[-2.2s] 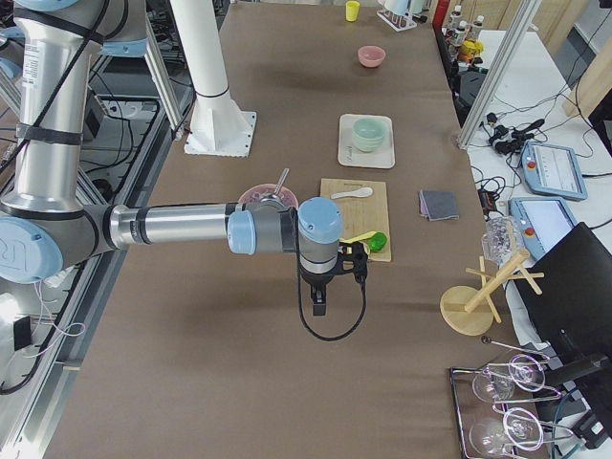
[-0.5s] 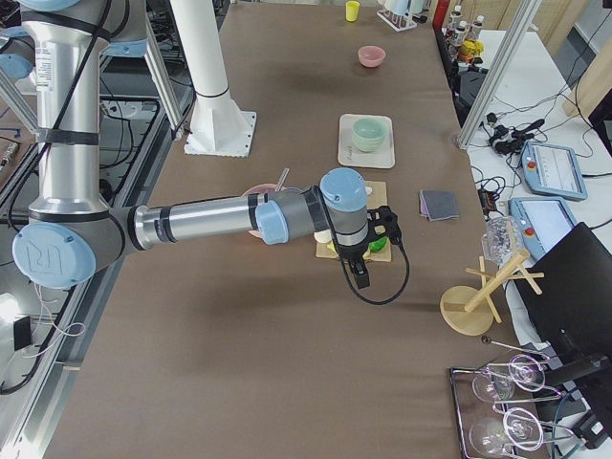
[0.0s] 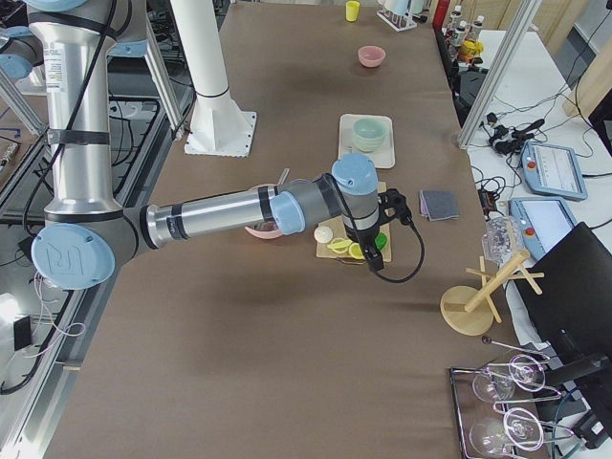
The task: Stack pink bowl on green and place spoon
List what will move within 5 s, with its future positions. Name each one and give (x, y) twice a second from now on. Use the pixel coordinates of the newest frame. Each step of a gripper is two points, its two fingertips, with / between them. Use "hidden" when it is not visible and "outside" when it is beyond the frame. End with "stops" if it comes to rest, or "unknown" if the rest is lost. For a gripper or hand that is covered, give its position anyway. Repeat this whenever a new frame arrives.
small pink bowl: (371, 55) (371, 55) (371, 55) (371, 55) (371, 55) (371, 55) (375, 57) (382, 59) (389, 61) (384, 82) (377, 106)
robot's left gripper: outside (372, 10)/(368, 16) (371, 30)/(368, 39) (371, 39)/(368, 47) (370, 43)/(368, 49) (369, 46)/(367, 50) (368, 49)/(368, 49) (374, 48)/(374, 48) (382, 52)/(382, 52) (373, 77)/(373, 77) (364, 102)/(365, 102)
robot's right gripper: (359, 240)/(374, 268) (365, 236)/(381, 262) (365, 233)/(379, 258) stops

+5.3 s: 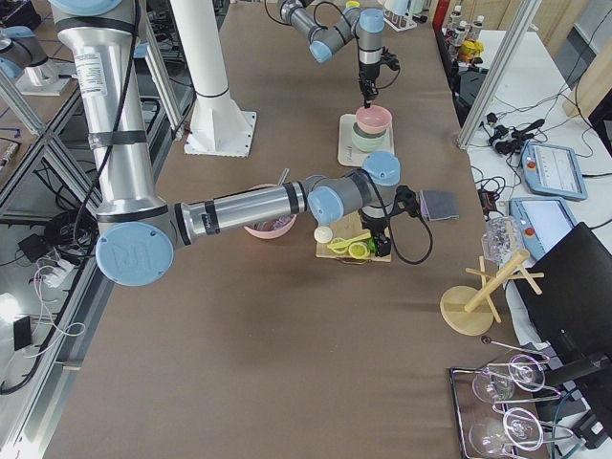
robot's left gripper: (363, 109)/(363, 109) (360, 113)/(361, 114) (359, 115)/(360, 115) (358, 117)/(359, 117) (358, 119)/(359, 119) (358, 114)/(361, 119) (358, 82)/(362, 92) (363, 25)/(361, 36) outside outside outside
robot's right gripper: (366, 229)/(379, 254) (366, 229)/(379, 254) (366, 229)/(379, 254) (366, 229)/(378, 254) (366, 230)/(378, 255) (366, 230)/(378, 254) (369, 218)/(380, 243) (364, 188)/(372, 211) (352, 175)/(359, 195) (341, 176)/(345, 194) (341, 184)/(345, 200)

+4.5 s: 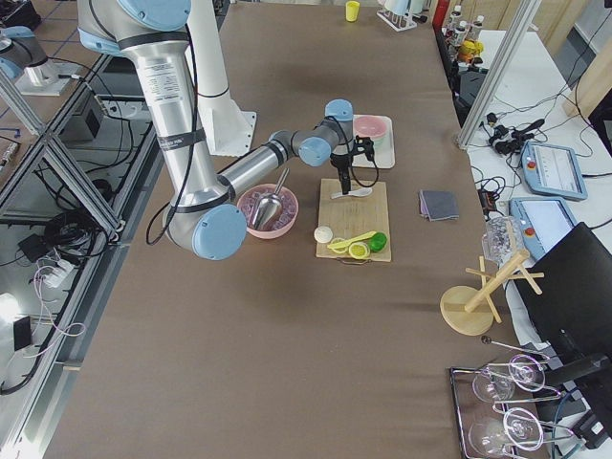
white spoon: (354, 193) (354, 193) (355, 192) (364, 177) (373, 162) (382, 145) (387, 116) (380, 121) (372, 126) (365, 130) (365, 129)
robot's right gripper: (341, 176)/(345, 194) (341, 183)/(345, 200) (343, 189)/(345, 199) (344, 191)/(345, 194) (359, 178)/(360, 182) (374, 142)/(375, 146) (375, 114)/(375, 117) (361, 112)/(361, 115) (359, 116)/(359, 119) (361, 109)/(363, 123) (383, 119)/(388, 136)

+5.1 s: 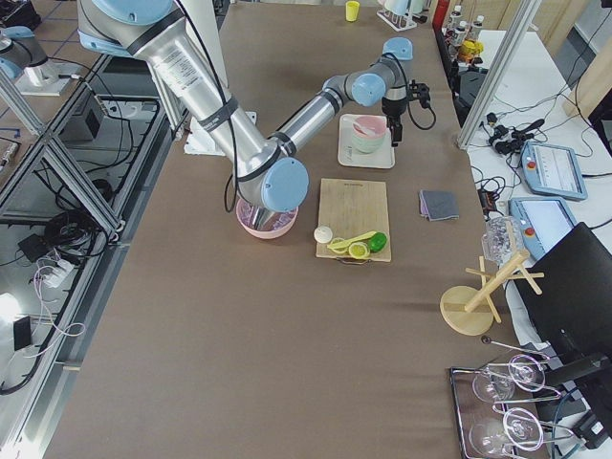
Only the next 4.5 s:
robot's right gripper: (390, 130)/(395, 148) (398, 194)/(407, 216) (371, 263)/(377, 293) (351, 283)/(354, 315) (347, 287)/(350, 320) (344, 290)/(347, 323) stops

